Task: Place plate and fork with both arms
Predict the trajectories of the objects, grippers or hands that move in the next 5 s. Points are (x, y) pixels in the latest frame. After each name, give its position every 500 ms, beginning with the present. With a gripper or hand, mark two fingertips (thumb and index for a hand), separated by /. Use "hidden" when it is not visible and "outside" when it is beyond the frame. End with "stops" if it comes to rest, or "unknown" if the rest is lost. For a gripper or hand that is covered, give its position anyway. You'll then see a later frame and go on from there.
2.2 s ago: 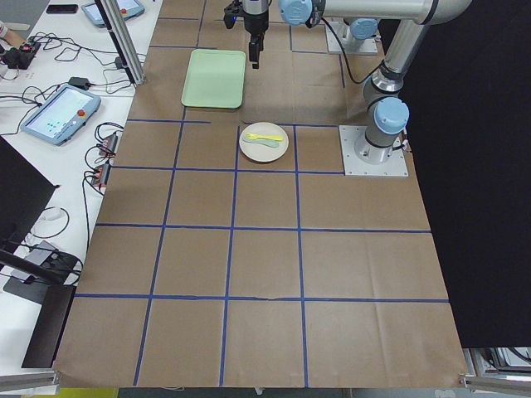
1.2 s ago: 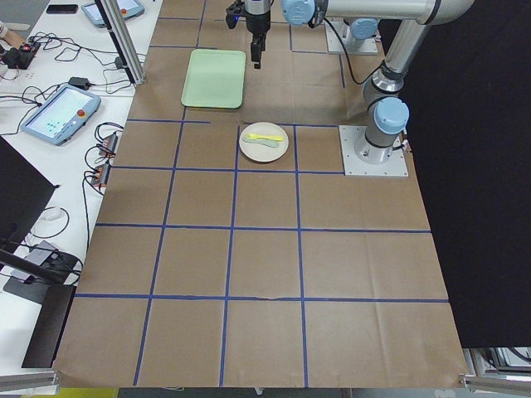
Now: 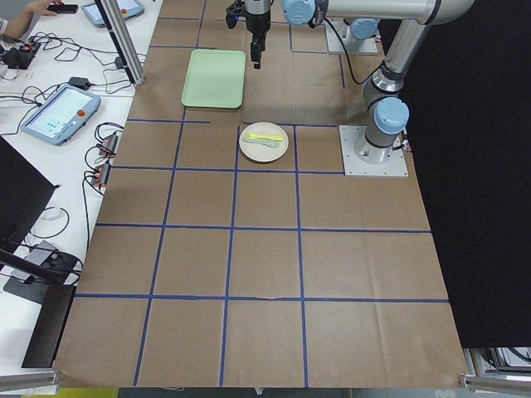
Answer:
human hand: (57, 14)/(64, 4) (62, 14)/(68, 4) (52, 22)/(55, 15) (15, 46)/(10, 48) outside outside outside outside outside outside outside
robot's left gripper: (258, 69)/(261, 52) (257, 69)/(261, 52) (259, 71)/(263, 54) (260, 79)/(263, 62) (261, 118)/(262, 99) (252, 158)/(256, 139) (257, 169)/(260, 150) (260, 169)/(263, 153) (260, 168)/(262, 152) (260, 167)/(261, 154) (261, 163)/(261, 160)

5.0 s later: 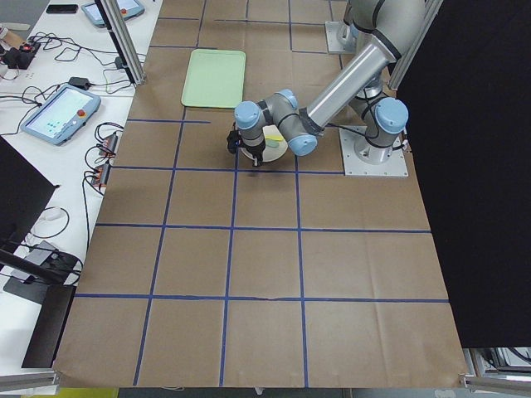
round white plate: (264, 142) (259, 135) (253, 128) (248, 121) (236, 103) (220, 89) (211, 81) (210, 79) stops
yellow plastic fork: (264, 137) (258, 130) (253, 124) (247, 117) (235, 99) hidden hidden hidden hidden hidden hidden
pale green spoon: (262, 143) (257, 136) (252, 129) (247, 123) (234, 104) hidden hidden hidden hidden hidden hidden
robot's left gripper: (261, 163)/(261, 160) (259, 161)/(259, 160) (254, 152)/(254, 151) (248, 141)/(248, 140) (236, 121)/(236, 120) (221, 105)/(221, 104) (211, 99)/(211, 99) (209, 93)/(209, 92) (207, 91)/(207, 90) (208, 94)/(208, 89) (213, 90)/(213, 74)

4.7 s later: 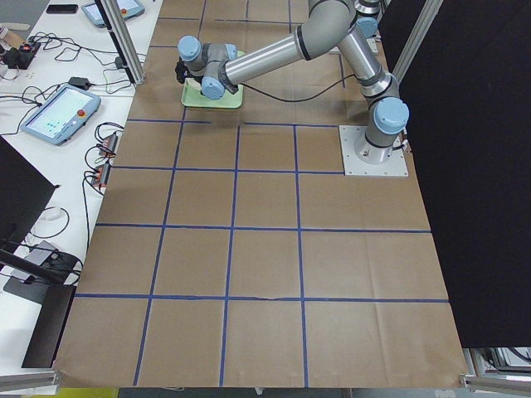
robot's left gripper: (209, 93)/(208, 84) (216, 86)/(217, 69) (242, 69)/(244, 53) (267, 70)/(269, 53) (267, 73)/(269, 56) (264, 67)/(267, 51) stops
robot's right gripper: outside outside outside outside (223, 17)/(226, 5) (210, 40)/(212, 28) (207, 55)/(209, 44) (209, 64)/(211, 57) (209, 74)/(210, 66) stops

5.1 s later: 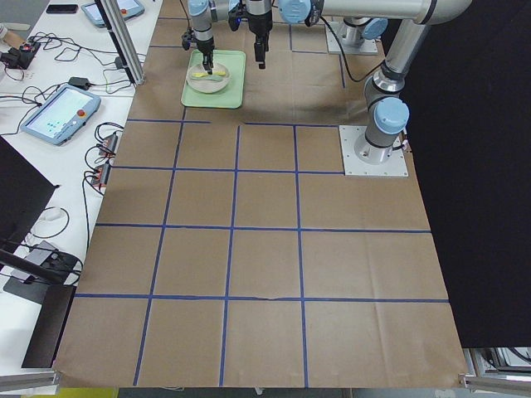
yellow plastic fork: (208, 74) (208, 74) (208, 74) (208, 72) (208, 68) (207, 65) (210, 57) (213, 49) (214, 51) (213, 54) (212, 58)
robot's right gripper: (210, 74)/(211, 68) (211, 76)/(212, 70) (211, 76)/(212, 70) (211, 76)/(212, 71) (211, 74)/(212, 72) (210, 70)/(211, 68) (214, 56)/(215, 54) (217, 51)/(218, 48) (217, 53)/(218, 51) (215, 59)/(216, 56) (215, 59)/(216, 52)

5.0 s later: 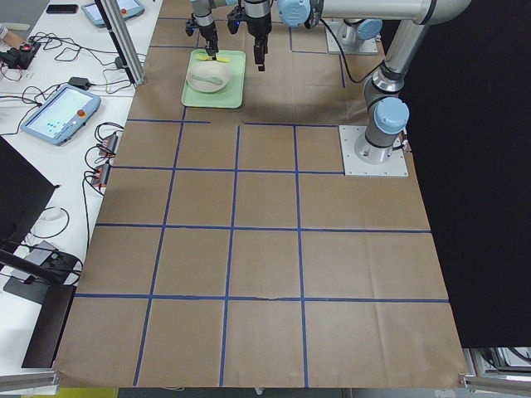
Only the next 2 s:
robot's right gripper: (215, 59)/(216, 53) (215, 47)/(218, 35) (230, 21)/(231, 10) (250, 0)/outside outside

